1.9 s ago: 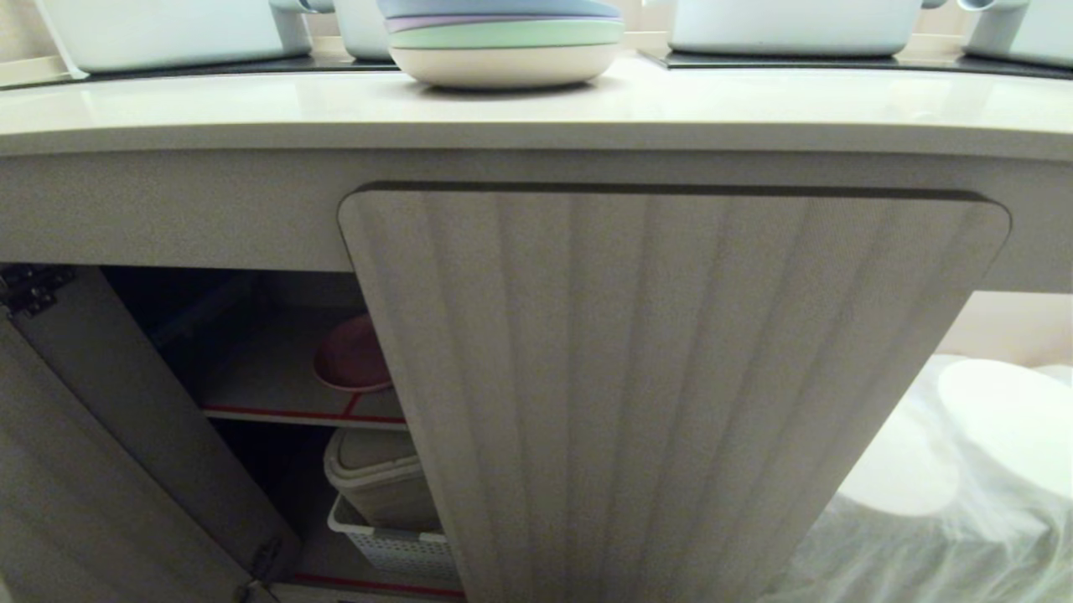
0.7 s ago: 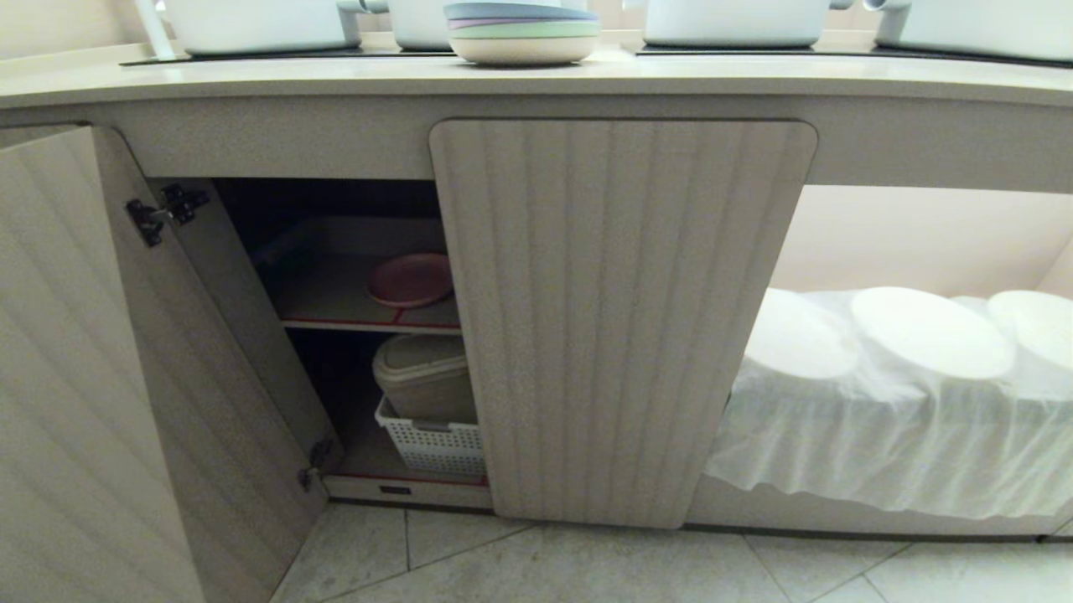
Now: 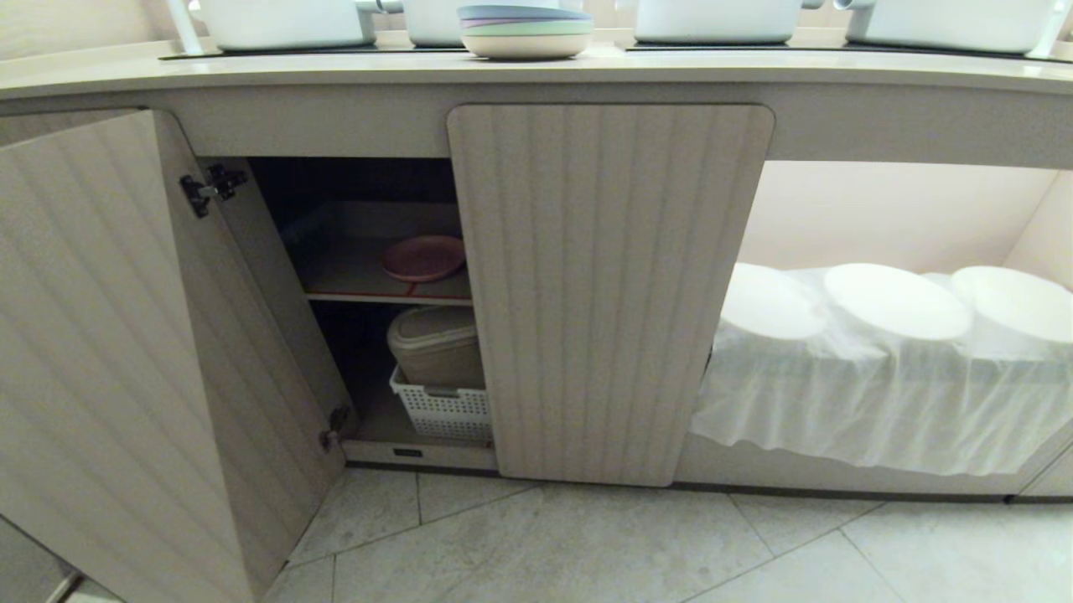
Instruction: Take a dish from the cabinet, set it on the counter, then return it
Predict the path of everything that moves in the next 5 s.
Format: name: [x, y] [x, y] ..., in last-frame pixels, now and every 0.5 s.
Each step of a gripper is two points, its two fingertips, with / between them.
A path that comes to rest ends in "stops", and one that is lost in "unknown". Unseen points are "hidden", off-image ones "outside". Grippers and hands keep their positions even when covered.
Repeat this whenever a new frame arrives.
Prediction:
beige ribbed cabinet door: [151, 360] [151, 360] [151, 360] [149, 361] [151, 364] [181, 361] [216, 358] [228, 358] stops

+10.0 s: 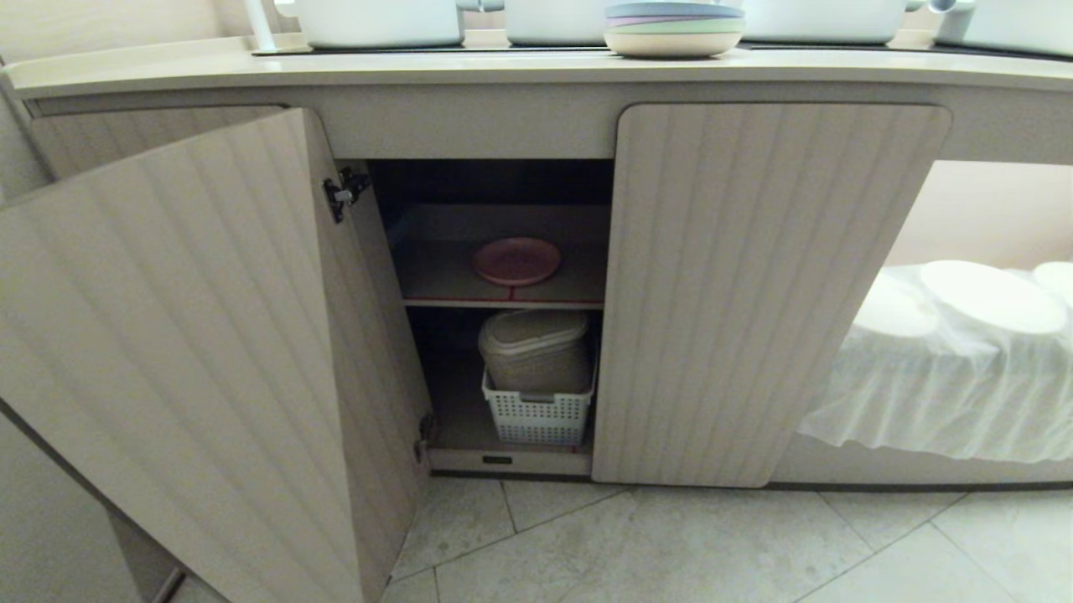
beige ribbed cabinet door: [228, 358] [228, 358] [228, 358] [228, 358] [228, 358] [237, 363] [250, 368] [265, 372] [289, 375] [323, 376] [357, 377]
robot's left gripper: outside outside outside outside outside [27, 337]/[29, 335] [76, 327]/[78, 325] [116, 331]/[117, 329] [149, 337]/[150, 335] [216, 326]/[217, 324] [282, 295]/[283, 294]

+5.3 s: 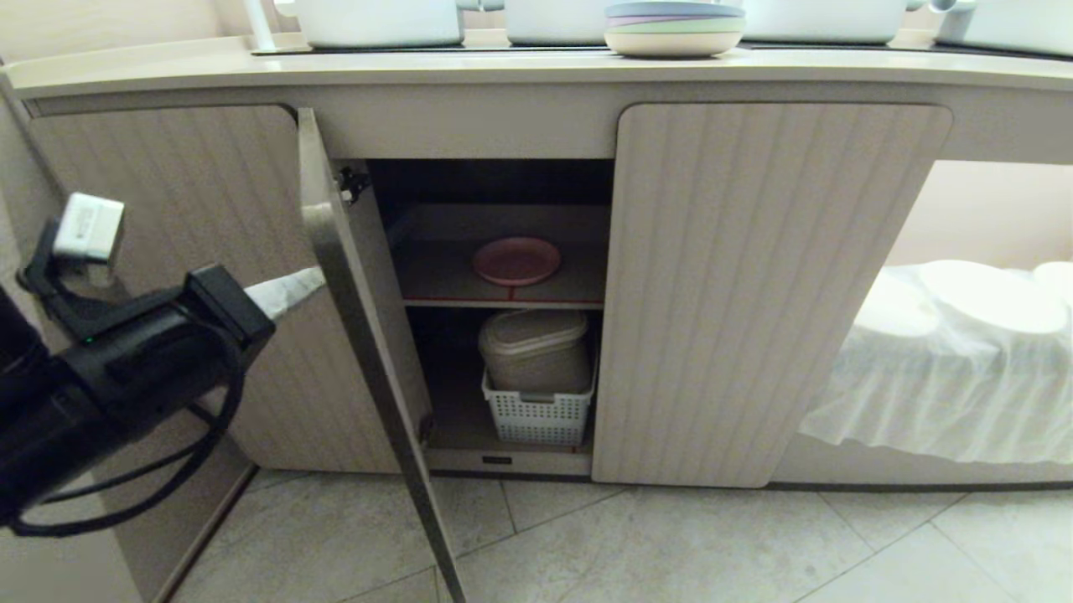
beige ribbed cabinet door: [376, 377] [431, 350] [466, 326] [470, 313] [470, 307] [471, 302] [471, 298] stops
robot's left gripper: [326, 277]/[327, 276] [422, 250]/[423, 249] [497, 234]/[499, 233] [517, 239]/[519, 239] [483, 256]/[484, 256] [363, 283]/[366, 283] [209, 404]/[212, 405] [89, 576]/[92, 576] outside outside outside

